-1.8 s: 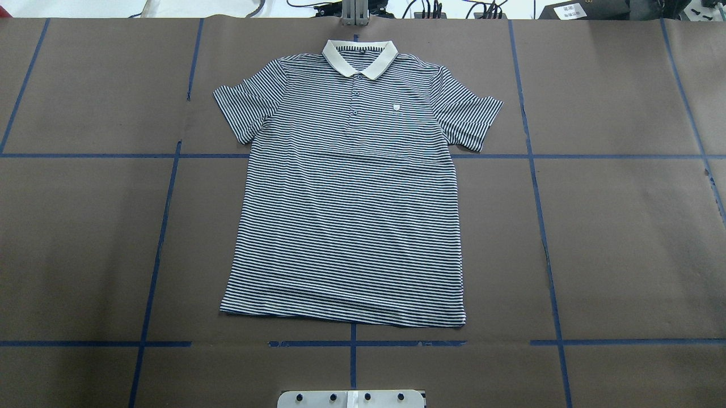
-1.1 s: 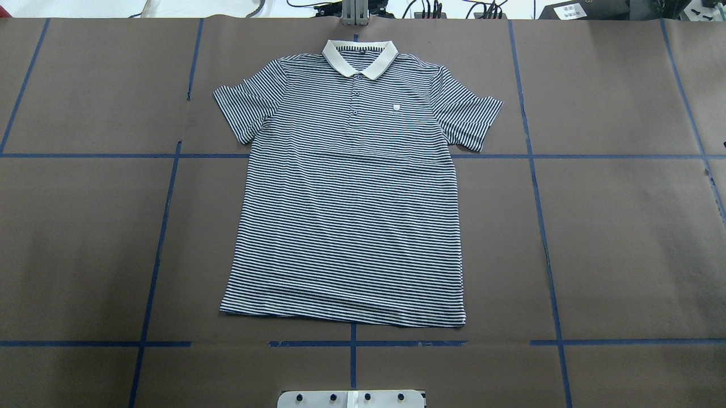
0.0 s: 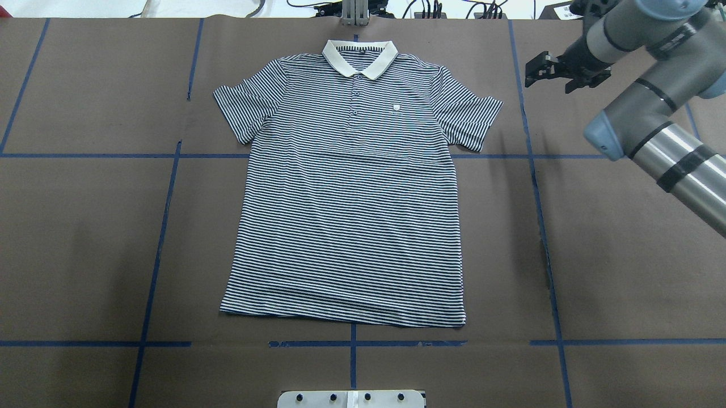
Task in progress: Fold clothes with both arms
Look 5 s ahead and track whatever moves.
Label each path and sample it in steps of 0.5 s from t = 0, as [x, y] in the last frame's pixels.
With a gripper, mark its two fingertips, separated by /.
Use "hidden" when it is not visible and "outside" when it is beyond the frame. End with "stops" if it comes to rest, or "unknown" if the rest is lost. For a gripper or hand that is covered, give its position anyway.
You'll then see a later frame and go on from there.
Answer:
robot's left gripper: outside outside outside outside outside outside outside outside outside outside [92, 93]/[127, 95]
robot's right gripper: [526, 85]/[563, 92] [489, 86]/[519, 98] [485, 96]/[513, 106] [484, 99]/[509, 107] [490, 100]/[498, 103] [481, 102]/[481, 102] [432, 100]/[432, 100] [411, 86]/[411, 86] [400, 87]/[401, 87] [376, 71]/[405, 80] [399, 73]/[437, 86]

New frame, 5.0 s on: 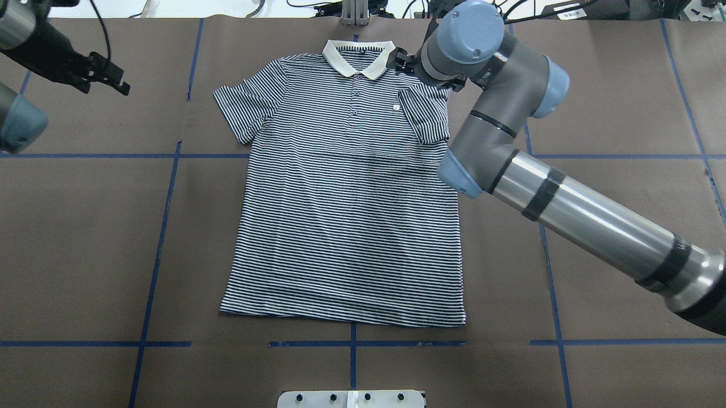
robot's left gripper: [93, 93]/[128, 95] [181, 90]/[214, 89] [206, 85]/[232, 84] [210, 89]/[231, 89] [212, 92]/[231, 92] [224, 95]/[229, 95] [252, 84]/[253, 84] [298, 102]/[299, 102] [300, 95]/[301, 95] [293, 93]/[312, 91] [268, 131]/[297, 126]
robot's right gripper: [400, 73]/[438, 86] [449, 98]/[489, 112] [454, 109]/[495, 123] [453, 111]/[494, 126] [453, 111]/[494, 126] [455, 112]/[496, 126] [456, 112]/[496, 126] [455, 114]/[496, 128] [454, 118]/[494, 131] [444, 137]/[484, 150] [419, 222]/[459, 240]

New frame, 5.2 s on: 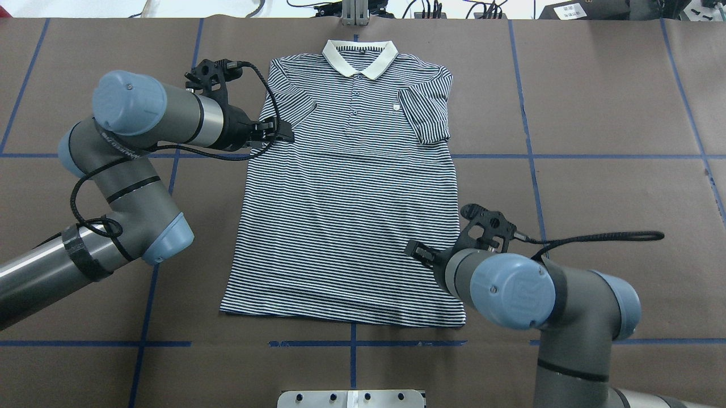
striped polo shirt: [353, 192] [353, 192] [353, 192] [353, 192] [353, 192] [353, 192] [353, 192] [353, 192] [358, 197] [369, 225] [367, 206]
robot's left gripper: [264, 142]/[293, 137] [254, 149]/[284, 141] [253, 147]/[283, 139] [252, 146]/[283, 138] [242, 187]/[274, 177] [221, 279]/[252, 269] [224, 305]/[246, 298] [237, 302]/[238, 302] [247, 306]/[247, 306] [253, 348]/[254, 347] [252, 291]/[253, 291]
robot's right gripper: [417, 251]/[454, 271] [438, 303]/[469, 324] [445, 308]/[472, 327] [458, 317]/[458, 318] [464, 318]/[465, 319] [466, 319]/[467, 320] [465, 319]/[466, 320] [465, 319]/[465, 320] [469, 322]/[469, 322] [502, 336]/[503, 337] [481, 265]/[482, 266]

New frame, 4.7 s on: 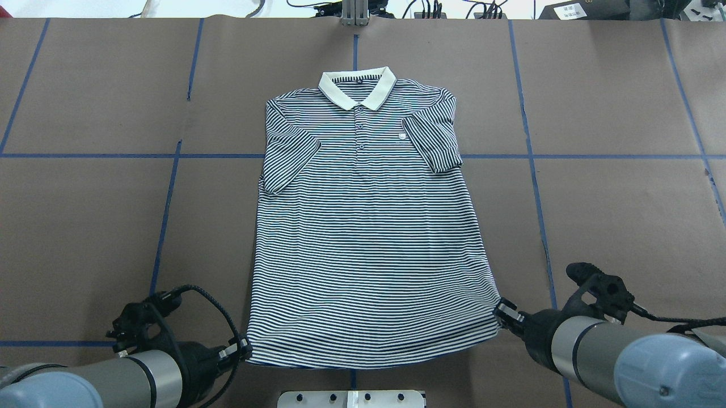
striped polo shirt: [369, 229] [366, 190] [364, 162] [362, 147] stops
robot's left gripper: [250, 349]/[250, 349] [257, 236]/[258, 236] [250, 123]/[251, 123] [247, 98]/[248, 97] [256, 94]/[256, 94] [256, 94]/[264, 91] [254, 96]/[266, 91] [254, 97]/[268, 92] [252, 99]/[266, 93] stops
robot's right gripper: [502, 321]/[502, 322] [466, 219]/[467, 220] [470, 122]/[471, 123] [465, 89]/[466, 89] [458, 86]/[459, 86] [448, 81]/[457, 86] [457, 98]/[477, 109] [460, 116]/[481, 130] [460, 184]/[481, 199] [459, 192]/[479, 205] [464, 192]/[473, 198]

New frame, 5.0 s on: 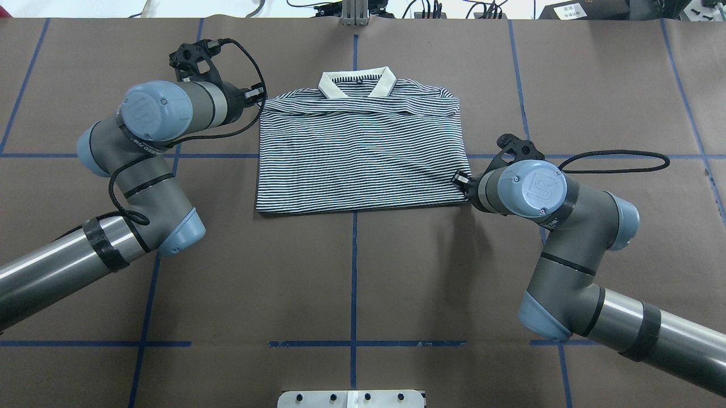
striped polo shirt: [363, 146] [387, 194] [411, 243] [429, 278] [429, 278] [429, 278] [429, 278] [429, 278] [400, 259] [363, 232] [338, 202]
robot's left gripper: [250, 102]/[264, 97] [250, 102]/[264, 97] [256, 101]/[269, 95] [283, 140]/[296, 134] [306, 226]/[322, 217] [296, 256]/[316, 247] [294, 261]/[311, 254] [300, 257]/[300, 257] [286, 227]/[286, 227] [269, 133]/[270, 133] [275, 90]/[280, 89]
robot's right gripper: [464, 192]/[473, 198] [474, 210]/[475, 210] [497, 345]/[498, 345] [488, 379]/[514, 395] [502, 262]/[541, 296] [502, 227]/[539, 259] [502, 225]/[539, 256] [502, 225]/[539, 256] [503, 223]/[539, 255] [501, 208]/[537, 241] [481, 192]/[515, 225]

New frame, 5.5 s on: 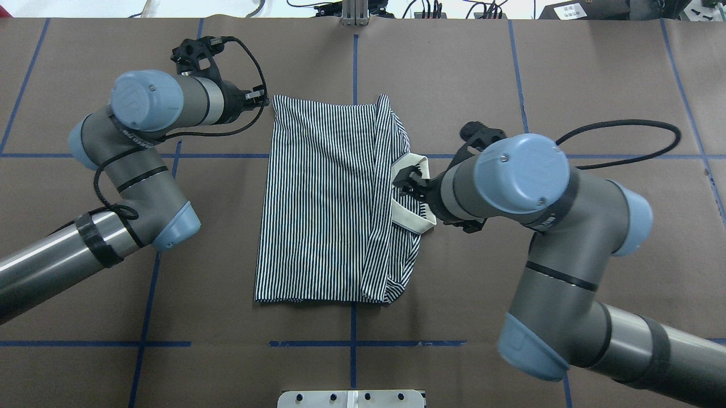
robot's left gripper: [255, 105]/[269, 100] [240, 112]/[254, 107] [238, 116]/[252, 111] [238, 120]/[253, 114] [239, 120]/[253, 115] [241, 120]/[255, 115] [241, 119]/[256, 113] [239, 127]/[254, 121] stops
robot's right gripper: [408, 192]/[448, 218] [368, 239]/[415, 245] [355, 275]/[400, 268] [359, 291]/[401, 282] [400, 286]/[442, 272] [455, 282]/[498, 265] [405, 258]/[448, 243] [383, 253]/[425, 240] [374, 256]/[415, 243] [377, 268]/[418, 254] [390, 268]/[430, 255]

